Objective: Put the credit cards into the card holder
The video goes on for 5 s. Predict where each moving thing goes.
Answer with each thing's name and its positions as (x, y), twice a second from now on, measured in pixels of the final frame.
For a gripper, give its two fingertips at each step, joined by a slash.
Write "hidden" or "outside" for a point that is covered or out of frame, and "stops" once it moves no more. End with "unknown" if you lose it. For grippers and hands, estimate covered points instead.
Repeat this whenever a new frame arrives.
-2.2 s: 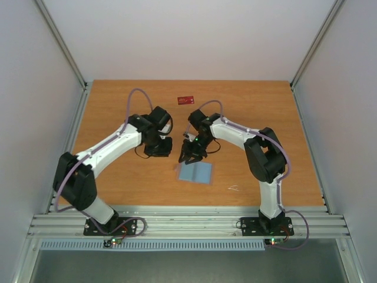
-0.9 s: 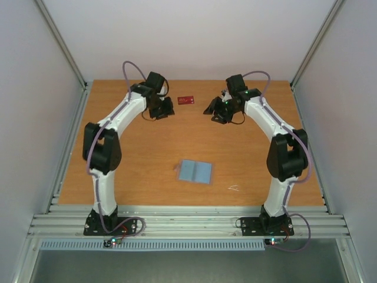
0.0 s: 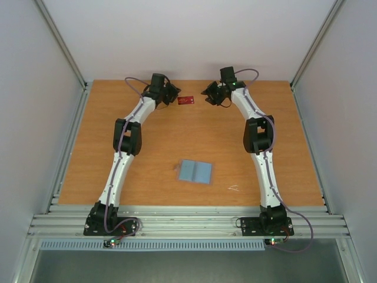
red credit card: (186, 100) (191, 102) (198, 104) (203, 105) (206, 106) (210, 107) (211, 107) (211, 107) (213, 113) (215, 124) (210, 127)
robot's left gripper: (178, 93)/(181, 89) (179, 97)/(182, 94) (191, 100)/(195, 97) (196, 103)/(199, 101) (200, 106)/(203, 103) (211, 118)/(214, 115) (186, 113)/(189, 110) (178, 118)/(181, 116) (176, 120)/(179, 118) (175, 127)/(178, 125) (186, 125)/(190, 124)
robot's right gripper: (201, 94)/(206, 98) (203, 98)/(208, 101) (207, 97)/(212, 100) (210, 100)/(214, 104) (204, 104)/(208, 108) (210, 121)/(215, 124) (207, 93)/(211, 97) (206, 97)/(209, 100) (210, 104)/(212, 106) (215, 124)/(218, 127) (213, 131)/(216, 133)

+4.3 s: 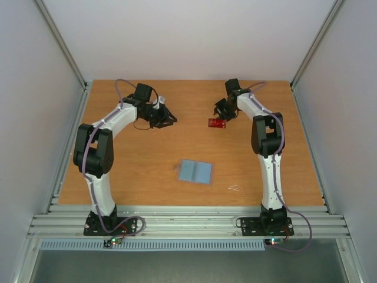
red credit card: (217, 123) (212, 126) (207, 129) (201, 131) (193, 135) (186, 138) (182, 140) (180, 143) (170, 162) stops
robot's left gripper: (175, 123)/(178, 120) (180, 131)/(184, 129) (189, 128)/(194, 126) (193, 130)/(197, 128) (185, 134)/(189, 132) (164, 147)/(169, 145) (161, 144)/(166, 142) (160, 143)/(165, 142) (153, 148)/(159, 147) (148, 157)/(154, 155) (156, 159)/(161, 157)
robot's right gripper: (214, 116)/(217, 118) (212, 130)/(216, 132) (211, 131)/(214, 132) (203, 131)/(206, 131) (187, 138)/(191, 138) (175, 144)/(178, 143) (190, 125)/(194, 125) (178, 138)/(181, 138) (167, 161)/(171, 160) (161, 169)/(165, 168) (174, 151)/(177, 151)

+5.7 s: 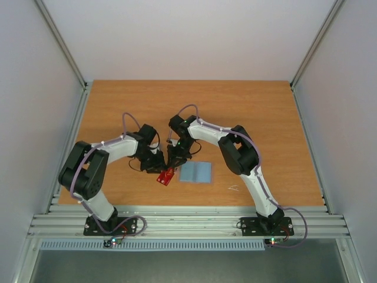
red credit card: (166, 176) (157, 186) (157, 186) (157, 186) (160, 187) (160, 187) (160, 187) (165, 189) (167, 189) (167, 189) (169, 195)
robot's left gripper: (163, 173)/(169, 171) (162, 191)/(167, 189) (152, 171)/(159, 169) (152, 179)/(160, 178) (155, 193)/(162, 191) (151, 174)/(159, 173) (155, 178)/(162, 178) (161, 189)/(168, 188) (158, 183)/(165, 183) (162, 176)/(167, 176) (168, 188)/(174, 188)
robot's right gripper: (169, 169)/(171, 168) (165, 184)/(168, 183) (171, 184)/(175, 182) (181, 190)/(188, 189) (177, 196)/(185, 196) (170, 196)/(177, 196) (169, 201)/(177, 202) (168, 203)/(177, 204) (173, 203)/(182, 204) (178, 203)/(187, 204) (181, 204)/(189, 205)

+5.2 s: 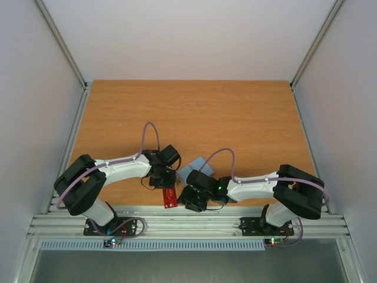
red credit card: (170, 198) (170, 198) (170, 198) (169, 198) (167, 192) (170, 167) (178, 134) (186, 114) (186, 110) (186, 116) (187, 120)
robot's left gripper: (168, 188)/(174, 188) (167, 186)/(173, 187) (168, 190)/(174, 191) (169, 190)/(175, 191) (164, 187)/(170, 187) (152, 154)/(161, 154) (145, 141)/(155, 142) (166, 130)/(170, 130) (172, 122)/(173, 121) (179, 118)/(180, 118) (181, 118)/(181, 118)
robot's right gripper: (178, 205)/(186, 205) (175, 208)/(184, 209) (170, 208)/(178, 209) (170, 207)/(174, 208) (169, 200)/(169, 200) (164, 177)/(164, 177) (190, 138)/(190, 138) (192, 128)/(192, 128) (194, 125)/(194, 125) (193, 131)/(193, 131) (195, 135)/(193, 132)

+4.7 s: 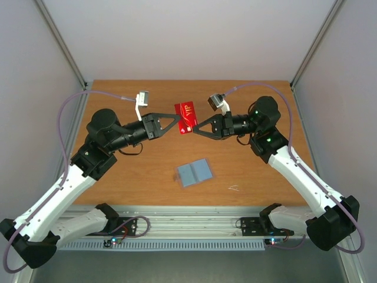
red credit card: (186, 117) (187, 121) (188, 140) (189, 158) (190, 173) (190, 173) (191, 173) (193, 172) (195, 171) (198, 171) (201, 174)
robot's left gripper: (180, 118)/(180, 118) (181, 122)/(181, 122) (179, 163)/(179, 163) (185, 173)/(185, 173) (187, 173)/(187, 173) (187, 171)/(187, 171) (188, 172)/(188, 172) (189, 171)/(189, 171) (192, 170)/(192, 170) (194, 170)/(194, 170) (198, 174)/(198, 174)
robot's right gripper: (194, 132)/(194, 132) (197, 130)/(199, 125) (213, 162)/(220, 160) (212, 163)/(218, 162) (209, 162)/(214, 161) (207, 164)/(212, 163) (205, 164)/(210, 163) (205, 163)/(209, 162) (205, 166)/(210, 165) (206, 171)/(211, 170) (207, 174)/(211, 174)

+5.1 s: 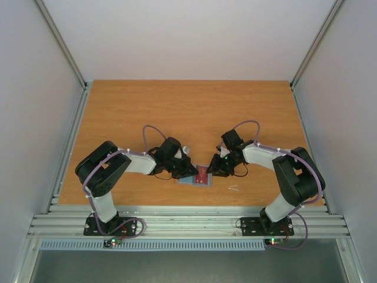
robot's left gripper: (199, 174)/(199, 174) (198, 176)/(203, 174) (189, 175)/(206, 172) (174, 168)/(194, 169) (167, 168)/(182, 171) (171, 175)/(174, 176) (173, 176)/(173, 176) (173, 176)/(173, 176) (180, 176)/(180, 176) (191, 176)/(191, 176) (191, 176)/(192, 176)
robot's right gripper: (207, 174)/(211, 174) (206, 174)/(211, 174) (206, 175)/(211, 175) (205, 173)/(210, 173) (205, 173)/(210, 174) (206, 174)/(211, 174) (202, 176)/(208, 177) (201, 174)/(205, 174) (196, 171)/(199, 171) stops

